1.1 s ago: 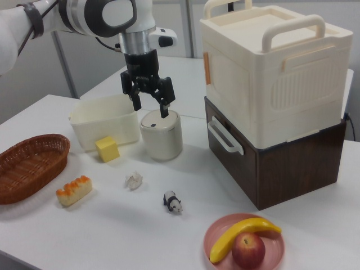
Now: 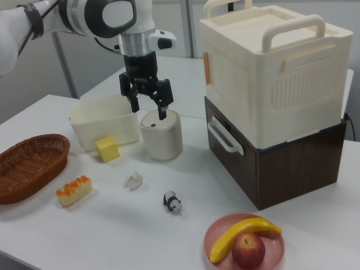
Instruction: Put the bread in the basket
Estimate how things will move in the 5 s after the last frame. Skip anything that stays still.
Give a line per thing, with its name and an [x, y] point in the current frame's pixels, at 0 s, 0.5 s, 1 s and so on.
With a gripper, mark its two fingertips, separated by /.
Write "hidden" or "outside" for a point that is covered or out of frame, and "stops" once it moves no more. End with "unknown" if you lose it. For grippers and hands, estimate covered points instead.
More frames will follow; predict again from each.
bread roll: [74, 191] [74, 191] [74, 191] [74, 191] [74, 191] [75, 190] [81, 185] [63, 175] [41, 164] [20, 154] [18, 157]
robot gripper: [136, 111]/[163, 118] [124, 122]/[151, 130] [113, 133]/[138, 143] [94, 150]/[117, 159] [78, 168]/[97, 177] [70, 183]/[86, 191] [78, 180]/[89, 187] [62, 170]/[71, 177] [41, 160]/[49, 166] [23, 149]/[31, 154] [57, 134]/[70, 142]

